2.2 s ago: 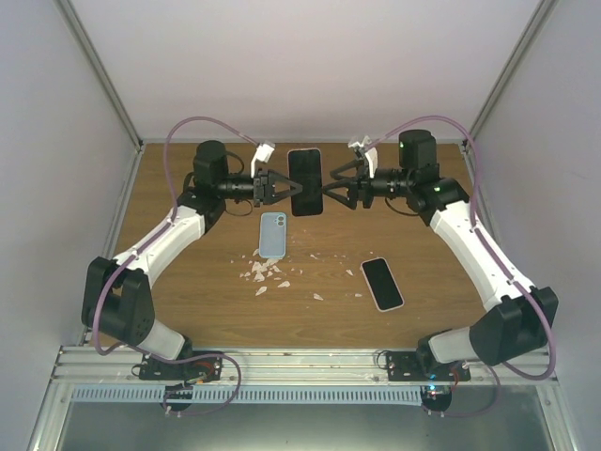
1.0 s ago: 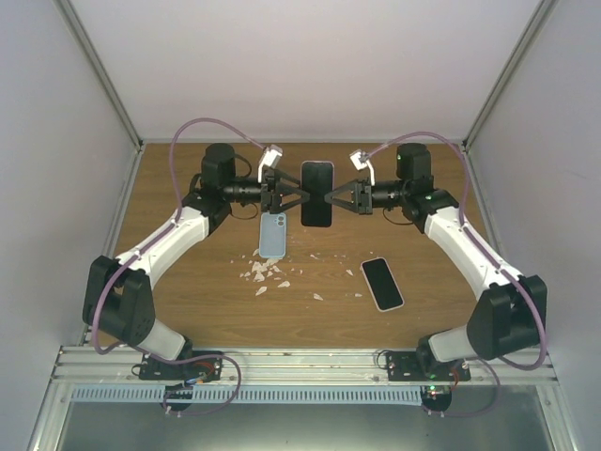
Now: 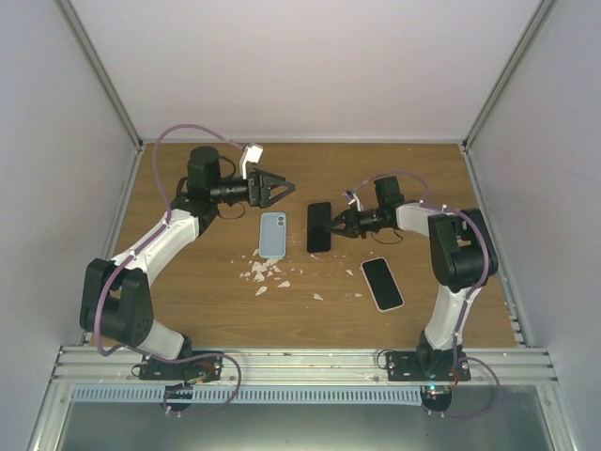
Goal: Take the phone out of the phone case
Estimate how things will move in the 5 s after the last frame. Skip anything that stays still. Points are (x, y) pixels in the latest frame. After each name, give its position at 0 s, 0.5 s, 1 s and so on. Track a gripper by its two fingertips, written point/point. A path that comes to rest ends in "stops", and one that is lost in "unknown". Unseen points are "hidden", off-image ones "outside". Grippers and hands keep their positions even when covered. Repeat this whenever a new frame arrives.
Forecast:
black phone: (319, 227) (316, 232) (312, 236) stops
robot's left gripper: (283, 180)/(293, 187) (280, 182)/(290, 187) (281, 185)/(291, 188) (281, 186)/(291, 188) (281, 187)/(291, 188) (279, 184)/(289, 186) (275, 178)/(285, 182) (272, 180)/(284, 185) (268, 180)/(281, 186) stops
robot's right gripper: (326, 228)/(327, 229) (323, 236)/(323, 237) (319, 236)/(320, 237) (314, 234)/(318, 239) (309, 222)/(323, 237) (315, 215)/(334, 221) (343, 229)/(368, 215) (375, 276)/(397, 256) (371, 285)/(392, 269) (359, 287)/(378, 268) (364, 296)/(379, 270)

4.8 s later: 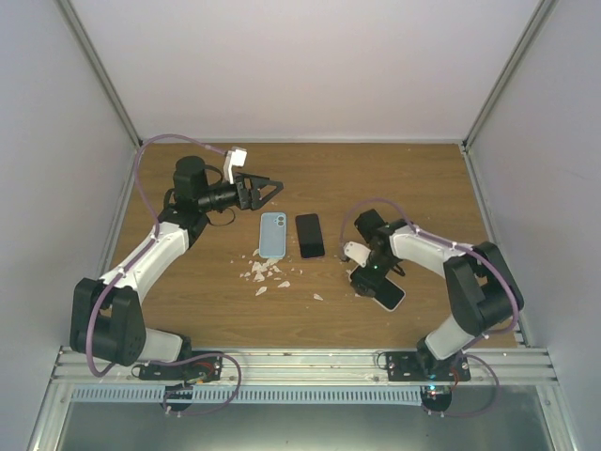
purple phone with black screen: (377, 288) (377, 288) (379, 285) (369, 248) (360, 222) (354, 221) (350, 222) (347, 223) (336, 227) (333, 238) (335, 250)
pale pink phone case: (377, 288) (377, 288) (379, 285) (369, 248) (360, 222) (354, 221) (350, 222) (347, 223) (336, 227) (333, 238) (335, 250)
robot's left gripper: (267, 180)/(281, 185) (267, 181)/(281, 185) (264, 183)/(280, 185) (271, 200)/(286, 200) (306, 210)/(320, 214) (322, 212)/(333, 213) (334, 217)/(337, 217) (332, 218)/(334, 218) (323, 222)/(324, 223) (319, 233)/(319, 236) (324, 245)/(323, 247)
robot's right gripper: (360, 294)/(376, 268) (367, 297)/(381, 272) (370, 292)/(383, 270) (358, 253)/(374, 231) (347, 227)/(366, 206) (341, 226)/(360, 205) (338, 227)/(356, 206) (333, 231)/(355, 205) (334, 234)/(351, 207) (345, 259)/(348, 231) (337, 262)/(338, 245)

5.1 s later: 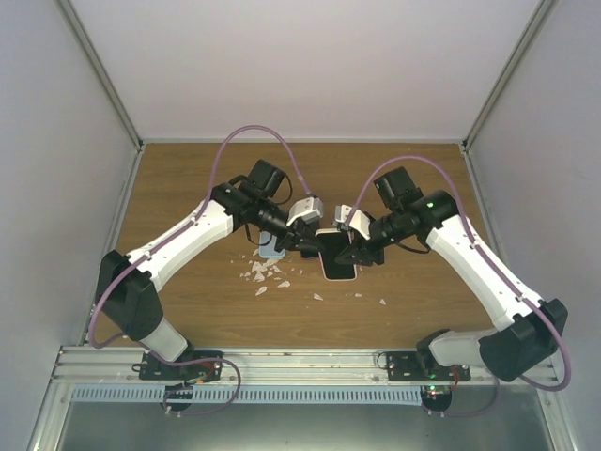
purple phone with black screen: (336, 254) (336, 252) (334, 230) (339, 206) (341, 205) (341, 204) (342, 203) (343, 202) (344, 200) (344, 204) (344, 210)
pale pink phone case: (336, 254) (336, 252) (334, 230) (339, 206) (341, 205) (341, 204) (342, 203) (343, 202) (344, 200) (344, 204) (344, 210)
robot's left gripper: (324, 246)/(324, 249) (325, 246)/(324, 252) (301, 205)/(301, 225) (299, 217)/(299, 233) (303, 217)/(303, 231) (308, 215)/(309, 228) (308, 213)/(310, 221) (309, 211)/(311, 217) (308, 209)/(311, 214) (305, 209)/(308, 215) (303, 208)/(305, 214)
robot's right gripper: (337, 261)/(338, 247) (335, 256)/(335, 253) (334, 225)/(335, 222) (341, 203)/(341, 200) (343, 202)/(342, 200) (343, 202)/(342, 200) (344, 200)/(343, 198) (345, 199)/(345, 197) (344, 199)/(344, 197) (345, 202)/(344, 200) (345, 209)/(344, 207)

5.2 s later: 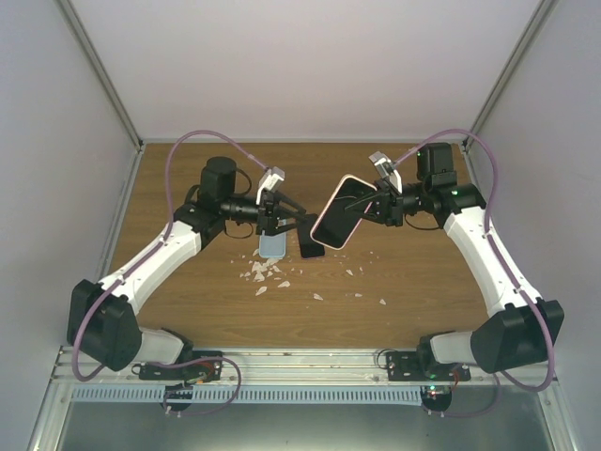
purple phone with black screen: (344, 212) (344, 212) (344, 210) (345, 209) (342, 210) (338, 216) (334, 222) (330, 227) (327, 229) (323, 225) (311, 210)
pale pink phone case: (344, 212) (344, 212) (344, 210) (345, 209) (342, 210) (338, 216) (334, 222) (330, 227) (327, 229) (323, 225) (311, 210)
robot's left gripper: (304, 212)/(305, 222) (309, 219)/(307, 231) (312, 222)/(311, 234) (310, 219)/(312, 227) (310, 220)/(313, 226) (313, 228)/(314, 232) (314, 228)/(315, 232) (322, 226)/(323, 231) (322, 233)/(322, 234) (319, 222)/(319, 223) (304, 213)/(305, 213)
robot's right gripper: (345, 209)/(344, 207) (346, 210)/(345, 208) (346, 210)/(345, 208) (345, 207)/(345, 205) (342, 209)/(342, 207) (337, 215)/(337, 213) (331, 222)/(330, 220) (328, 227)/(327, 225) (326, 227)/(325, 226) (324, 218)/(319, 213) (334, 191)/(341, 178)

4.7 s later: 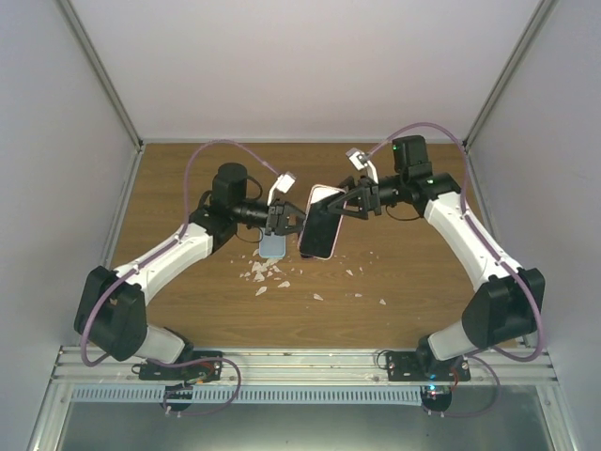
purple phone with black screen: (321, 222) (304, 202) (294, 201) (286, 203) stops
pale pink phone case: (321, 222) (304, 202) (294, 201) (286, 203) stops
robot's left gripper: (314, 223)/(315, 223) (297, 206)/(298, 205) (283, 206)/(284, 204) (283, 207)/(283, 205) stops
robot's right gripper: (329, 207)/(325, 199) (334, 186)/(348, 166) (304, 206)/(319, 179) (284, 220)/(295, 193) (285, 217)/(297, 191) (283, 221)/(294, 195) (281, 223)/(294, 195) (282, 215)/(295, 192) (285, 214)/(295, 193) (287, 208)/(290, 202) (290, 201)/(291, 199)

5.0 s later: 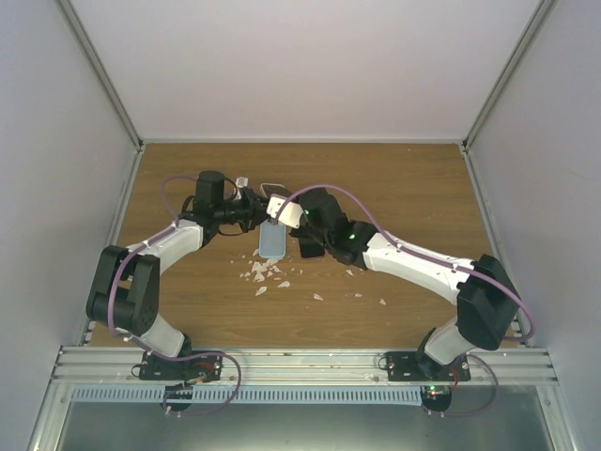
purple phone with black screen: (285, 202) (303, 182) (321, 162) (325, 160) (325, 160) (325, 162) (325, 163) (326, 163) (325, 159) (323, 148) (328, 127)
pale pink phone case: (283, 203) (276, 200) (270, 197) (248, 199) (239, 220) (239, 230) (238, 233) stops
robot's left gripper: (278, 208)/(279, 206) (275, 213)/(276, 211) (267, 205)/(268, 203) (241, 203)/(242, 202) (233, 224)/(234, 223) (234, 234)/(235, 233) (232, 238)/(234, 236) (226, 240)/(235, 236) (213, 232)/(236, 223) (209, 172)/(231, 169) (206, 113)/(224, 112)
robot's right gripper: (290, 202)/(291, 199) (305, 180)/(307, 178) (331, 165)/(332, 163) (336, 167)/(337, 165) (336, 167)/(338, 165) (335, 169)/(337, 167) (335, 170)/(337, 167) (335, 170)/(336, 168) (334, 167)/(336, 165) (333, 157)/(335, 155) (336, 137)/(337, 135)

